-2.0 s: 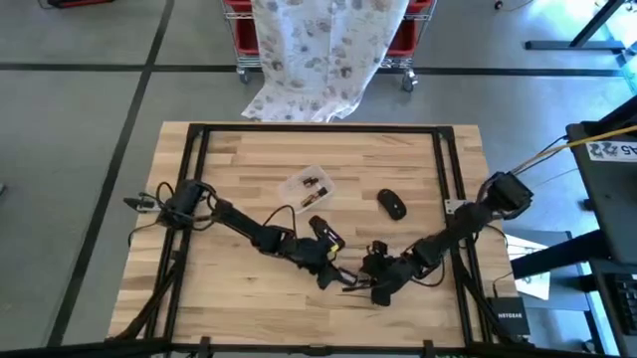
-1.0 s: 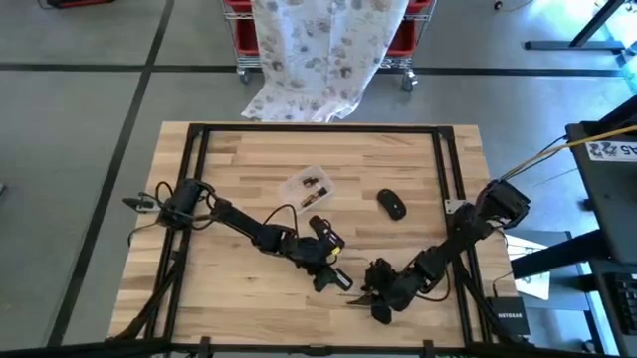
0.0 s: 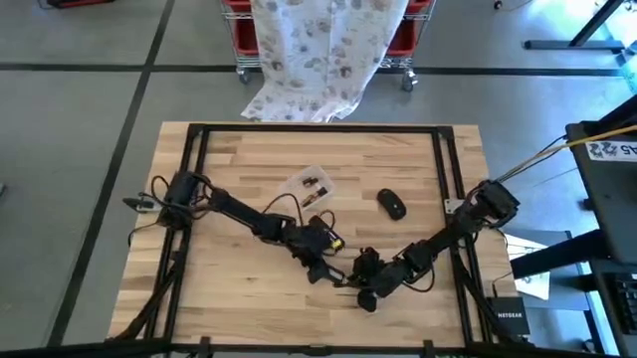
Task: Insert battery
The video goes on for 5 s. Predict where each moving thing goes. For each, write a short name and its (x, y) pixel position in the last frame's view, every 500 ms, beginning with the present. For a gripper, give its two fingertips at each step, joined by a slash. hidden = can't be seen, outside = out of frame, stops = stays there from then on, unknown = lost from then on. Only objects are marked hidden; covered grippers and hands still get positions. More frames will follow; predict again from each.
left gripper: (339, 283)/(344, 277) (334, 279)/(339, 272) (329, 275)/(334, 268) (329, 275)/(334, 268) (332, 276)/(337, 270) (337, 270)/(343, 264) (337, 252)/(344, 245) (334, 249)/(342, 242) (332, 247)/(340, 240) (330, 246)/(339, 238) (328, 245)/(337, 235)
right gripper: (333, 286)/(334, 284) (333, 286)/(334, 284) (332, 286)/(333, 284) (322, 288)/(323, 286) (322, 288)/(323, 286) (340, 281)/(341, 278) (361, 266)/(361, 260) (365, 257)/(365, 251) stops

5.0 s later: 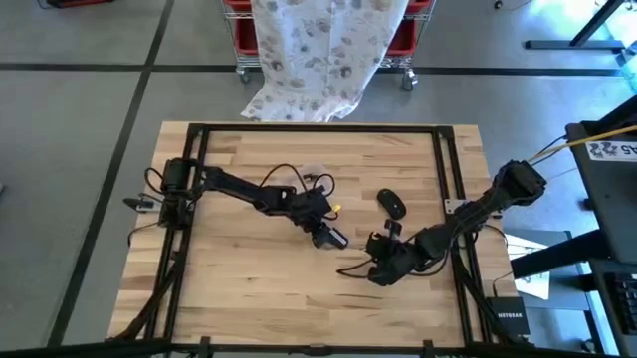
left gripper: (328, 245)/(337, 235) (328, 245)/(337, 235) (326, 243)/(334, 234) (323, 240)/(331, 231) (320, 237)/(328, 228) (313, 233)/(319, 224) (311, 232)/(317, 222) (310, 231)/(316, 221) (309, 231)/(315, 221) (297, 235)/(302, 223) (286, 239)/(290, 226)
right gripper: (364, 255)/(364, 249) (364, 255)/(364, 249) (364, 255)/(364, 249) (364, 255)/(364, 249) (364, 255)/(364, 249) (339, 248)/(344, 237) (332, 245)/(338, 234) (330, 243)/(336, 233) stops

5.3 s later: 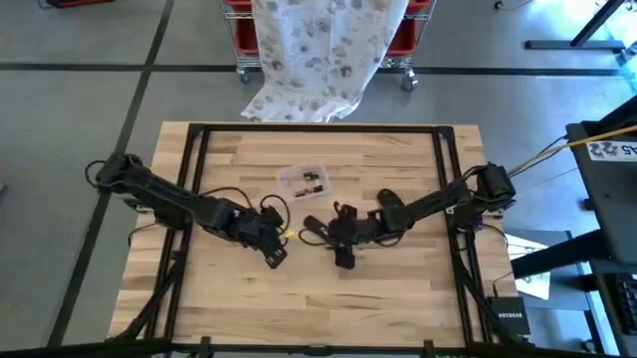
black remote control: (323, 231) (322, 230) (321, 230) (321, 232) (321, 235) (321, 234) (326, 239) (287, 275) (281, 277) (274, 279) (271, 279)
left gripper: (279, 242)/(283, 228) (268, 238)/(271, 226) (263, 238)/(265, 225) (282, 247)/(282, 231) (302, 257)/(299, 237) (310, 246)/(309, 230) (311, 243)/(311, 235) (282, 270)/(291, 267) (274, 261)/(286, 258) (266, 253)/(281, 248) (257, 235)/(268, 231)
right gripper: (326, 239)/(332, 230) (325, 238)/(331, 229) (324, 237)/(329, 228) (323, 238)/(325, 229) (322, 239)/(320, 230) (323, 238)/(320, 229) (328, 241)/(318, 232) (317, 224)/(312, 214) (342, 218)/(338, 208) (367, 212)/(364, 202) (391, 208)/(389, 198)

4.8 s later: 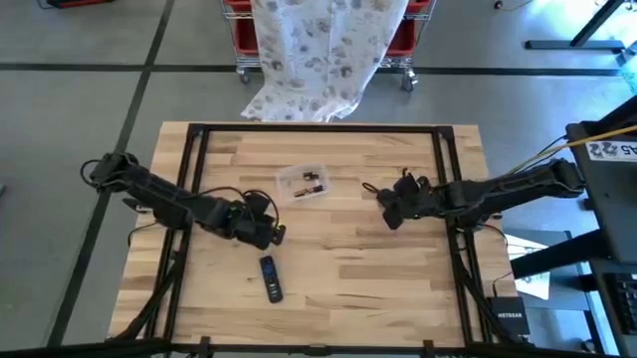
left gripper: (262, 248)/(279, 243) (251, 216)/(251, 213) (254, 205)/(254, 203) (249, 183)/(249, 181) (233, 182)/(233, 180) (241, 191)/(241, 189) (246, 193)/(246, 191) stops
right gripper: (382, 209)/(379, 198) (405, 208)/(404, 198) (406, 204)/(406, 201) (406, 203)/(406, 200) (407, 195)/(407, 192) (403, 198)/(403, 195) (396, 204)/(396, 201) stops

